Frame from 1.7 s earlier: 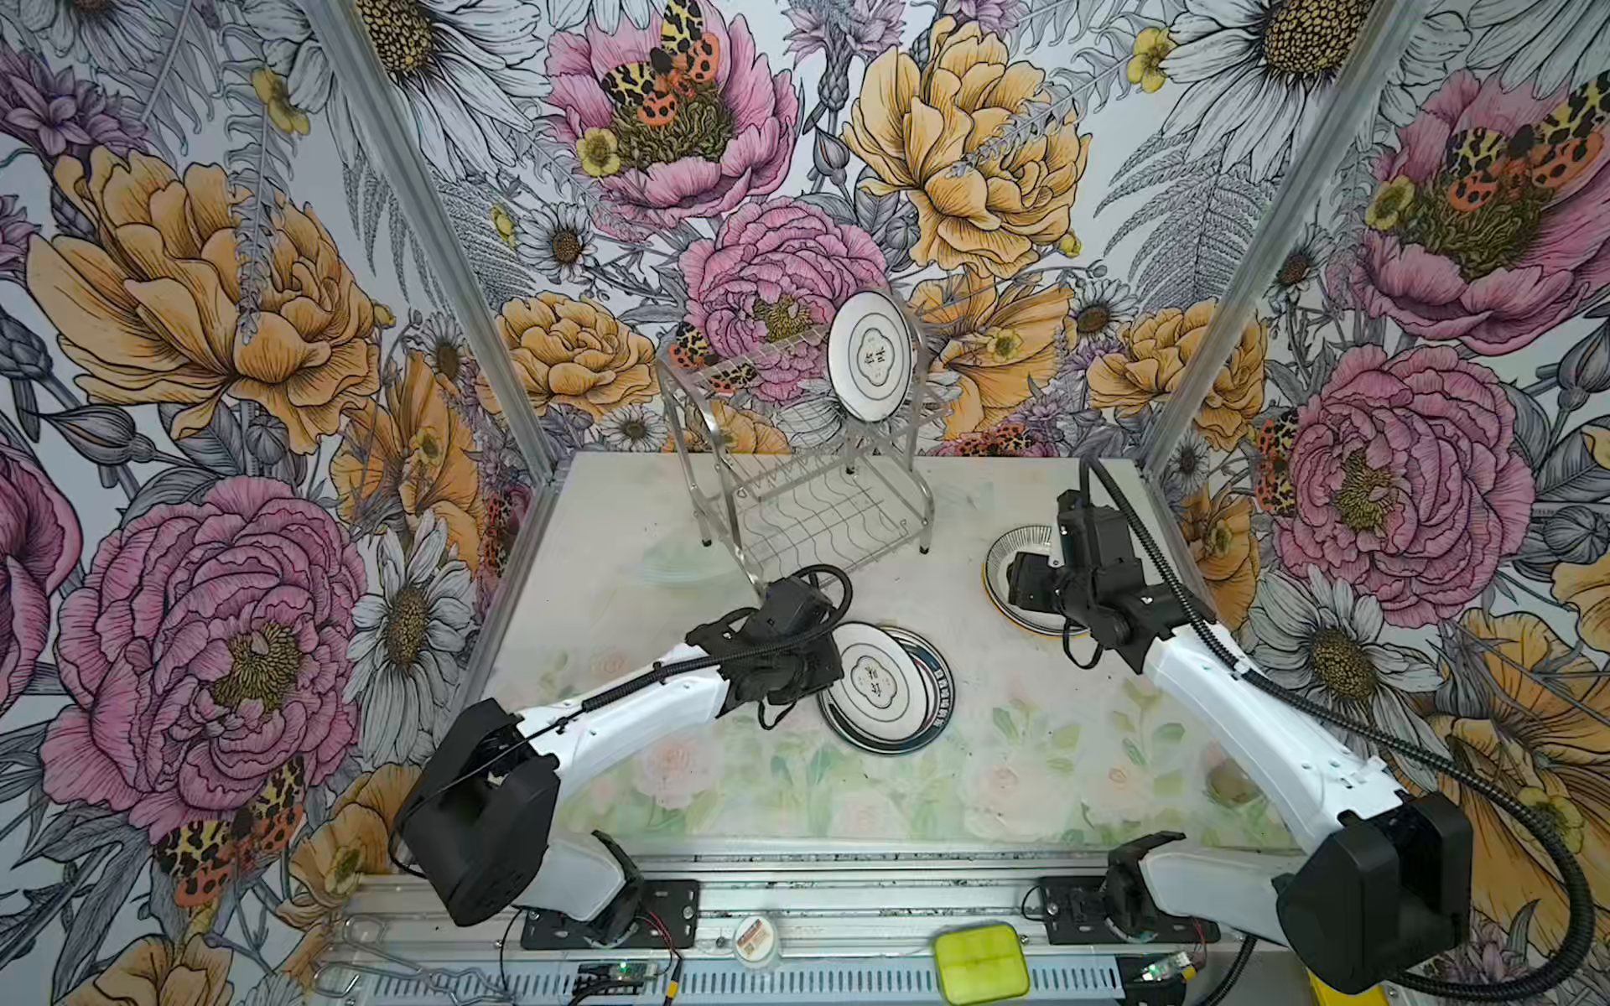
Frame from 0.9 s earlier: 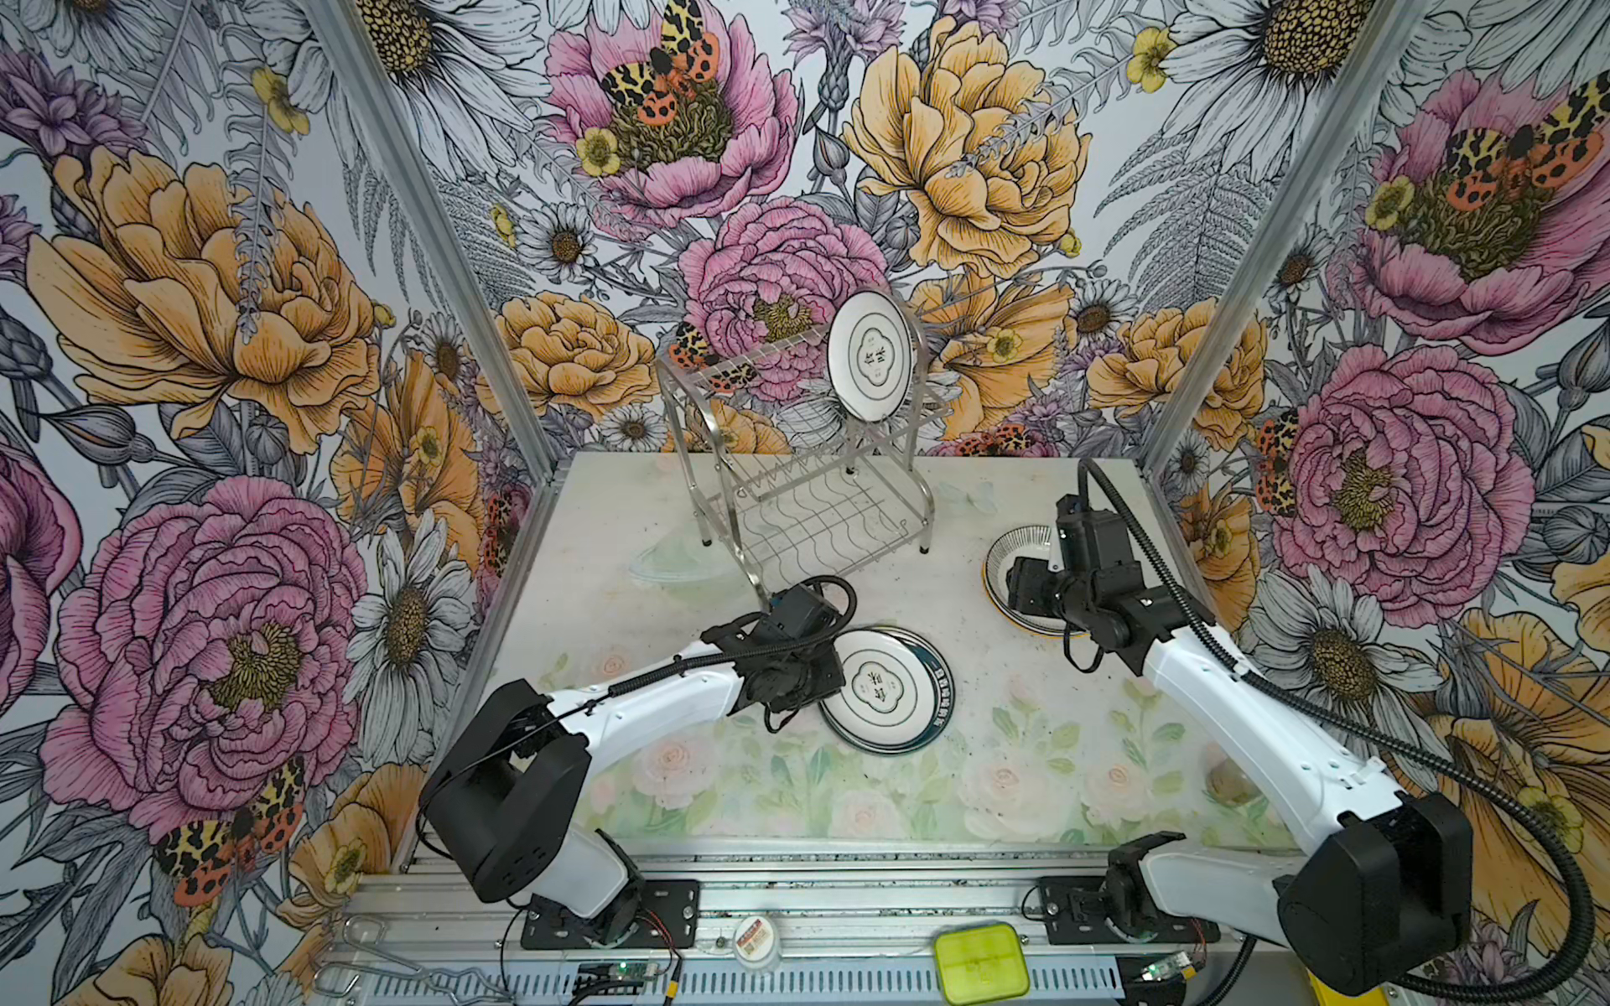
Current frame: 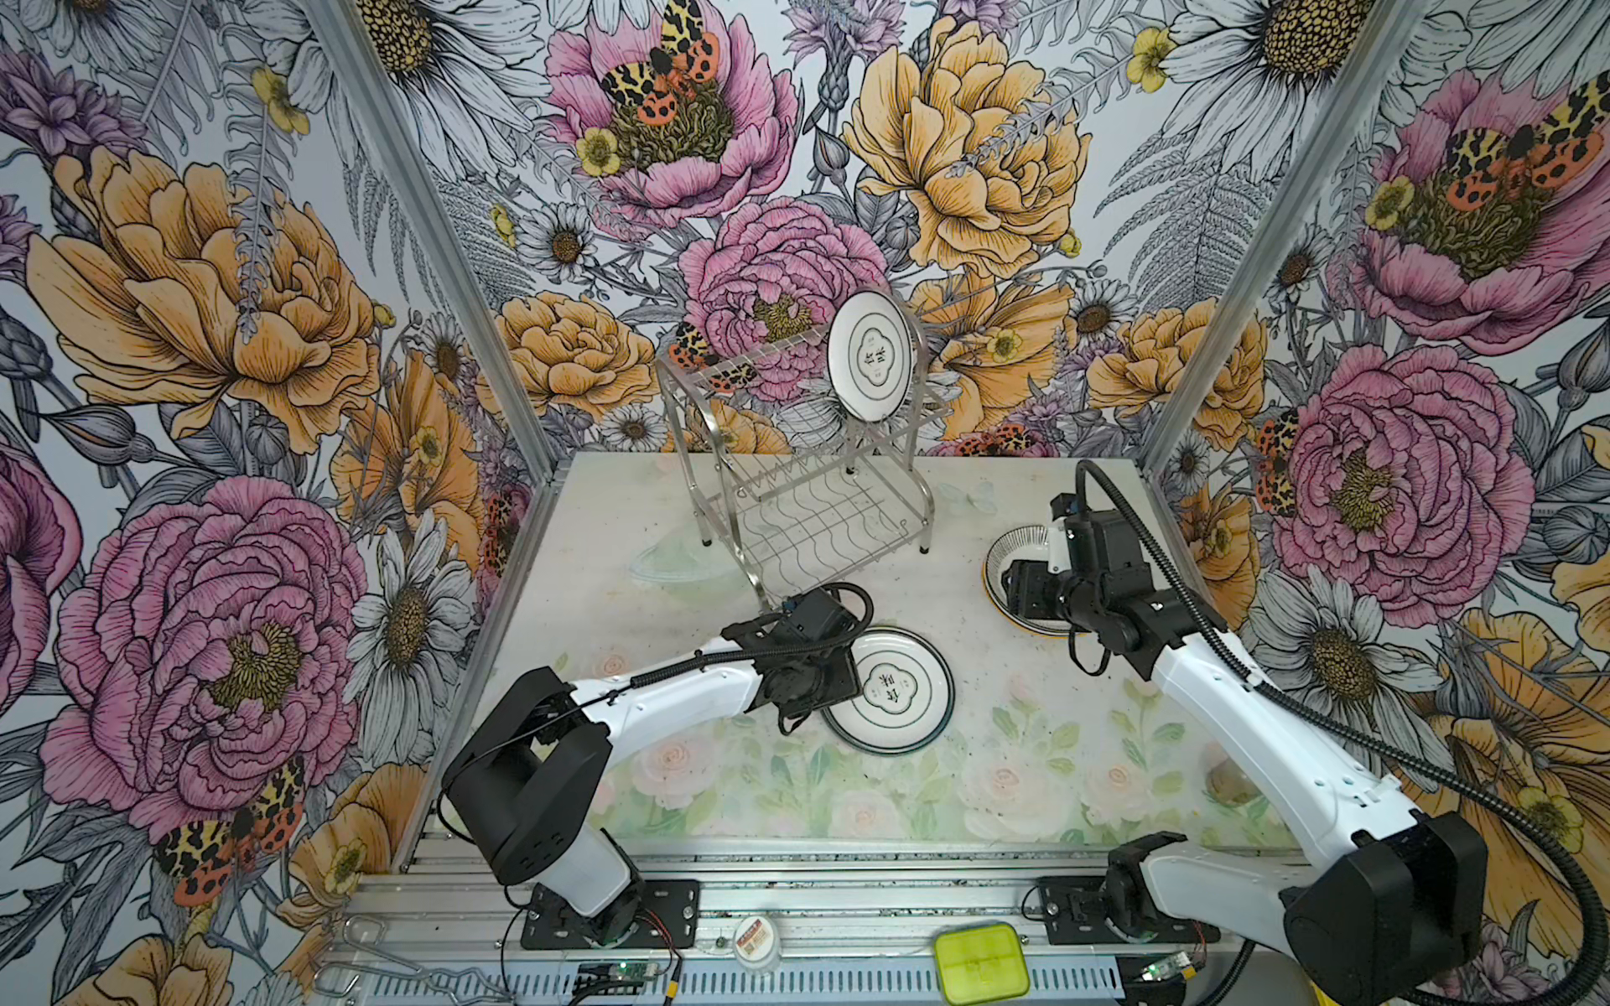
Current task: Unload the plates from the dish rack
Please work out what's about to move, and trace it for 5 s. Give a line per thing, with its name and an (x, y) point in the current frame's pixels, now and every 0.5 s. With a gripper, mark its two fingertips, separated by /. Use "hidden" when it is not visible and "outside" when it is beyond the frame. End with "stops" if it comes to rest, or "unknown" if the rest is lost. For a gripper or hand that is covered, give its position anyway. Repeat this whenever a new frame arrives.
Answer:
white plate with dark rim and centre motif: (870, 355) (870, 355) (870, 355) (870, 355) (870, 355) (870, 355) (869, 355) (867, 355) (875, 337) (901, 291) (995, 294)
left gripper: (860, 679)/(853, 694) (833, 652)/(826, 673) (806, 625)/(799, 653) (782, 605)/(775, 637) (767, 609)/(762, 642) (756, 609)/(750, 645) (748, 612)/(741, 650) (741, 615)/(734, 653) (741, 619)/(733, 659) (743, 627)/(736, 667) (748, 630)/(741, 672)
right gripper: (1006, 568)/(1006, 606) (975, 494)/(977, 532) (943, 419)/(949, 457) (914, 357)/(922, 395) (892, 347)/(903, 387) (879, 357)/(891, 395) (885, 357)/(894, 394) (888, 360)/(895, 387) (895, 351)/(903, 369) (919, 330)/(927, 343) (1005, 348)/(1014, 357)

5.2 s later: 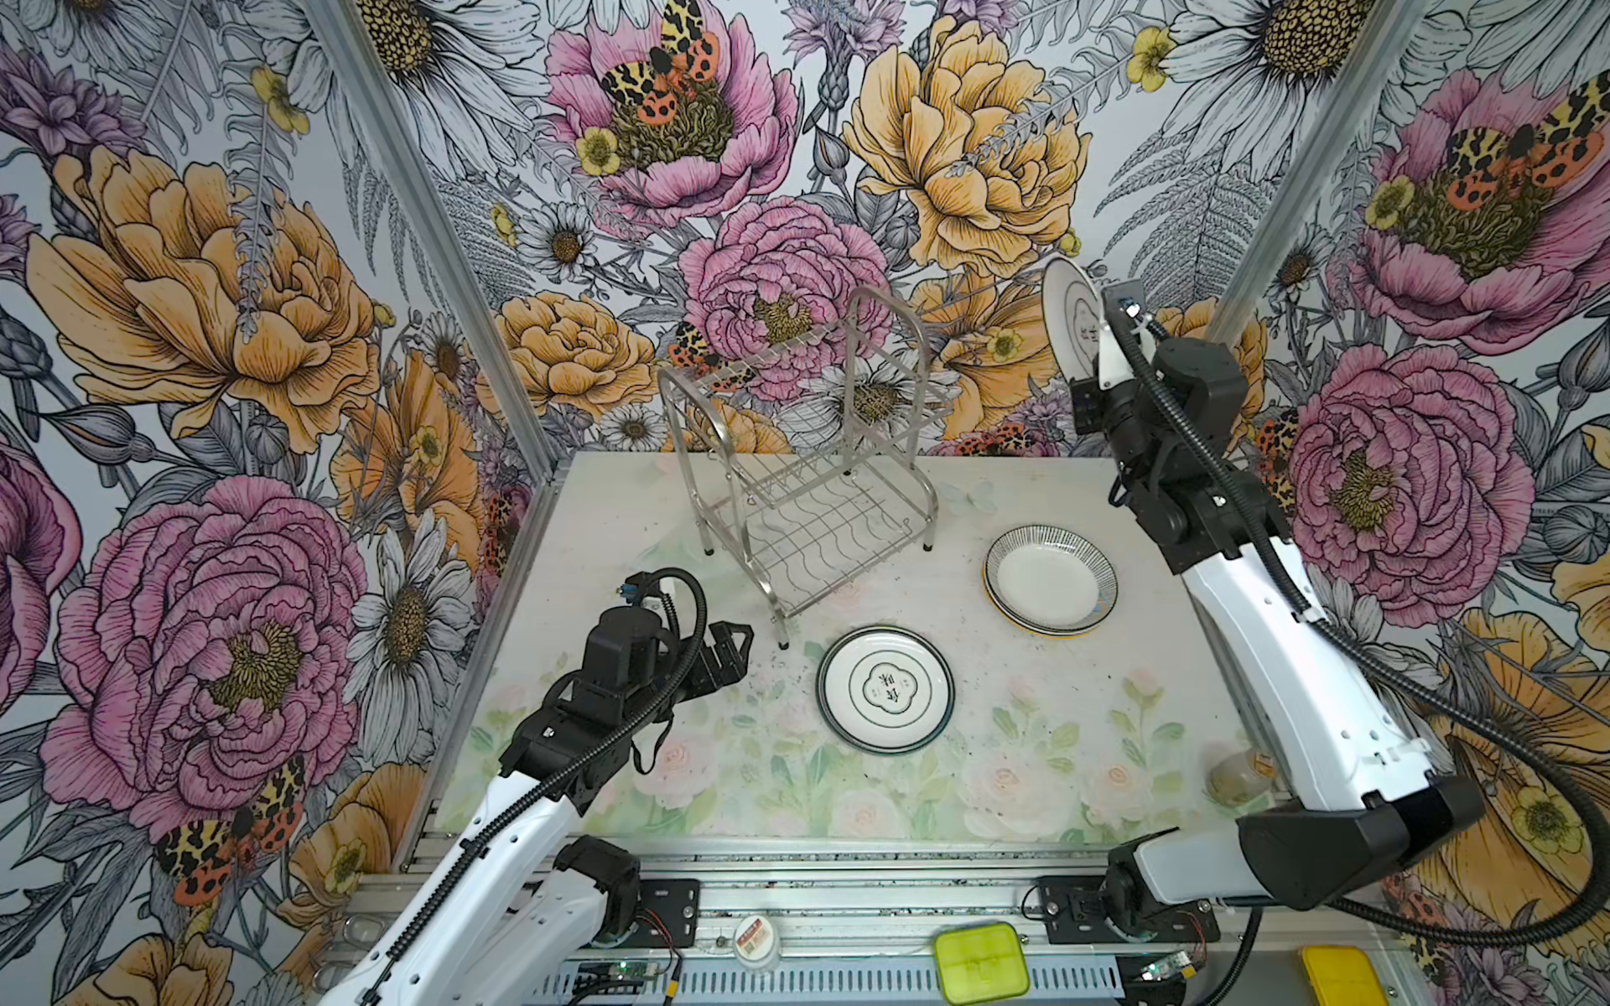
white plate with dark rim and centre motif: (1074, 324) (1116, 503) (1029, 579) (928, 600) (850, 614) (827, 613) (814, 619) (811, 621) (803, 637) (801, 661) (831, 680)
left gripper: (752, 629)/(745, 672) (777, 646)/(766, 684) (787, 650)/(774, 690) (795, 649)/(780, 688) (810, 641)/(790, 679) (814, 639)/(794, 669) (796, 638)/(789, 648) (792, 638)/(785, 645) (782, 649)/(776, 658) (780, 669)/(774, 679) (810, 688)/(803, 698)
right gripper: (1077, 380)/(1087, 387) (1127, 529)/(1133, 542) (1053, 592)/(1058, 605) (954, 603)/(958, 613) (881, 609)/(883, 619) (857, 608)/(860, 618) (844, 614)/(846, 624) (834, 615)/(836, 625) (850, 609)/(860, 627) (904, 597)/(925, 626) (939, 606)/(956, 632)

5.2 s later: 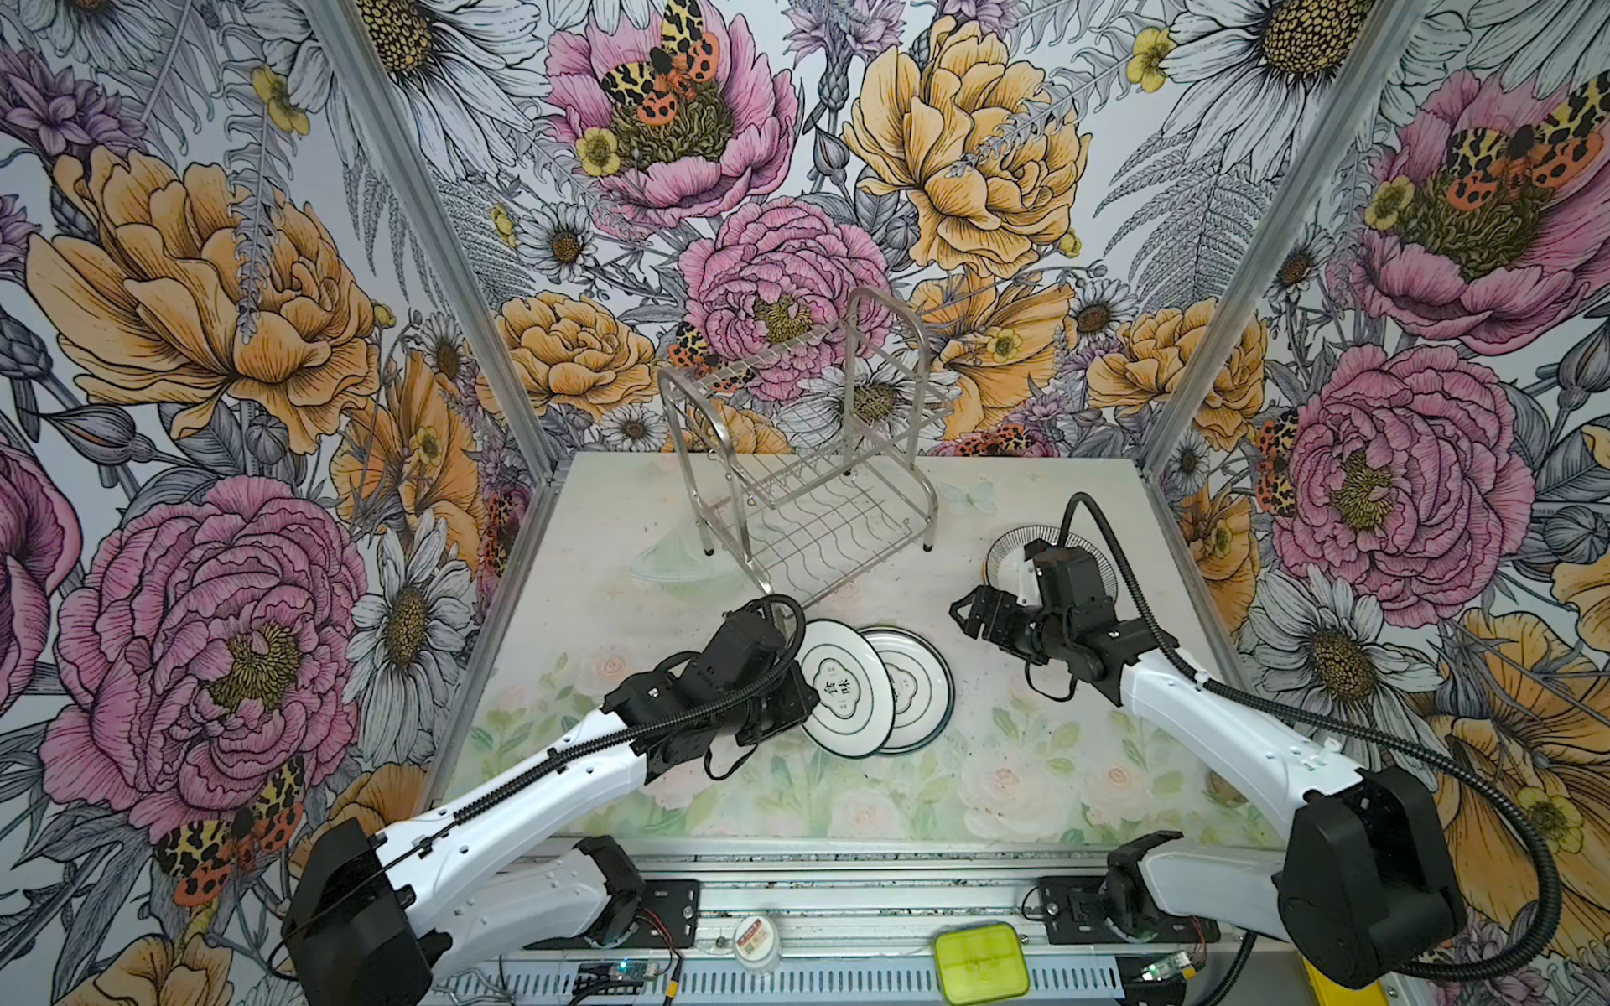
white plate with dark rim and centre motif: (840, 687) (855, 690) (867, 685) (874, 684) (878, 685) stops
left gripper: (820, 694)/(813, 704) (835, 697)/(828, 708) (849, 689)/(841, 701) (855, 690)/(847, 703) (858, 692)/(850, 705) (861, 693)/(853, 706) (864, 694)/(857, 710) (841, 674)/(836, 697) (790, 631)/(787, 662) (689, 613)/(713, 631) (589, 605)/(649, 604)
right gripper: (951, 609)/(966, 634) (953, 607)/(969, 634) (953, 608)/(969, 634) (953, 609)/(969, 636) (953, 609)/(969, 636) (953, 609)/(969, 636) (953, 609)/(969, 636) (955, 612)/(970, 638) (993, 592)/(993, 626) (1042, 574)/(1065, 591) (1085, 565)/(1143, 555)

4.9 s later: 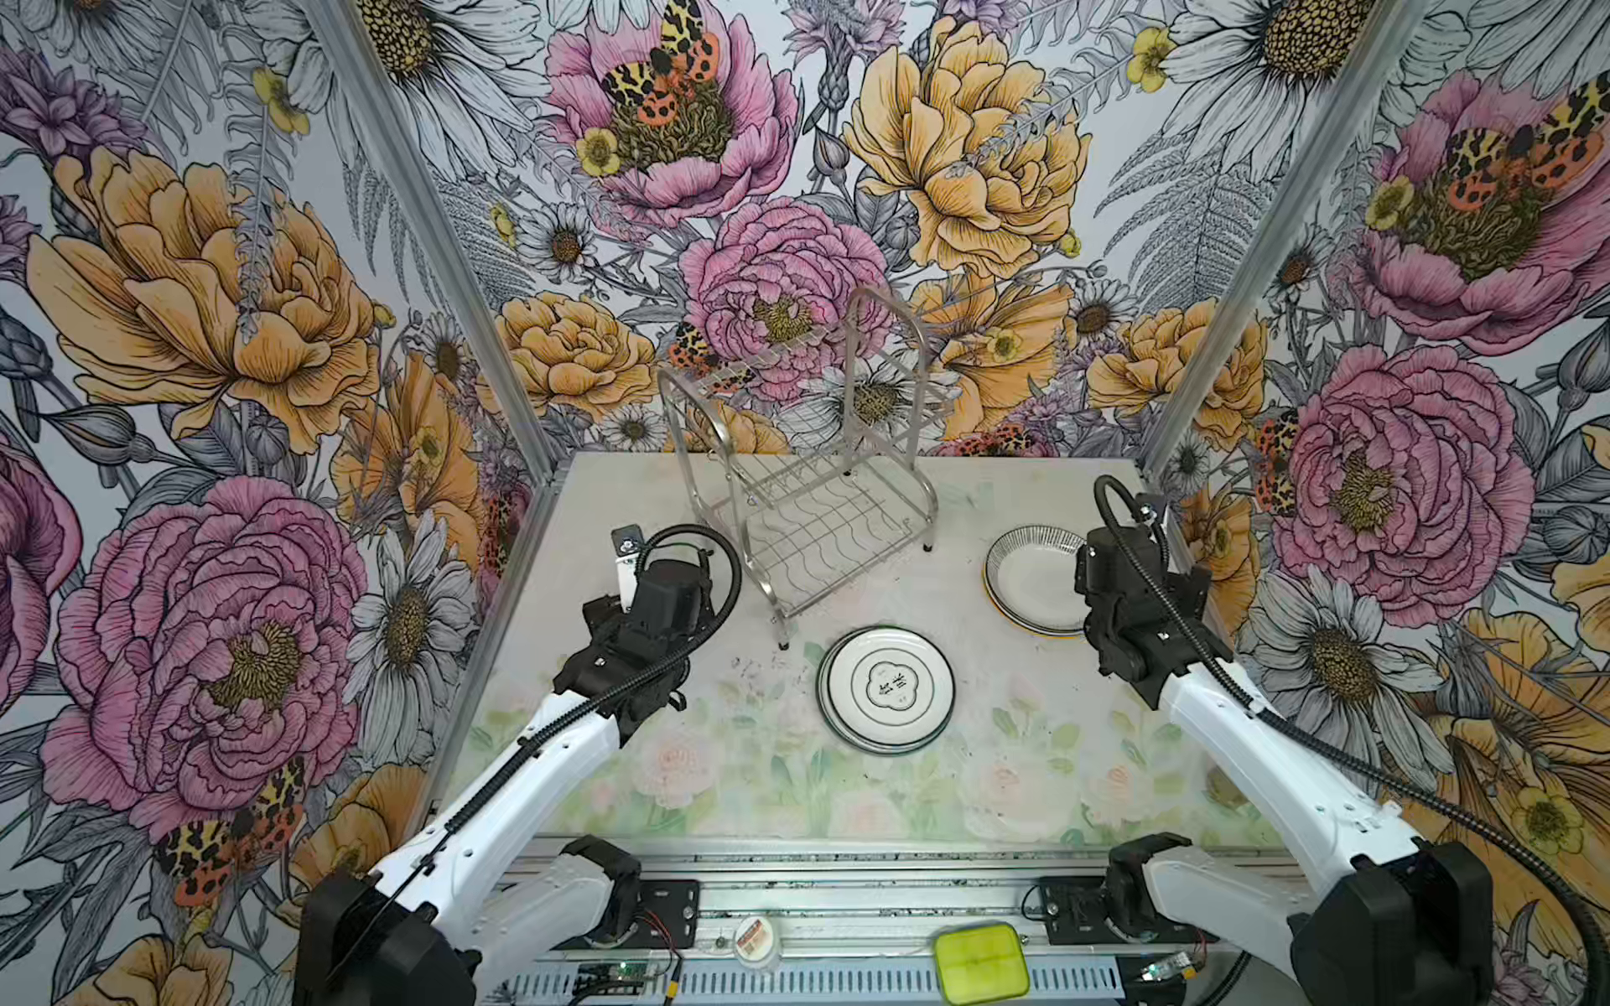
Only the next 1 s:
left gripper: (589, 606)/(644, 606) (589, 599)/(679, 589) (599, 591)/(677, 586)

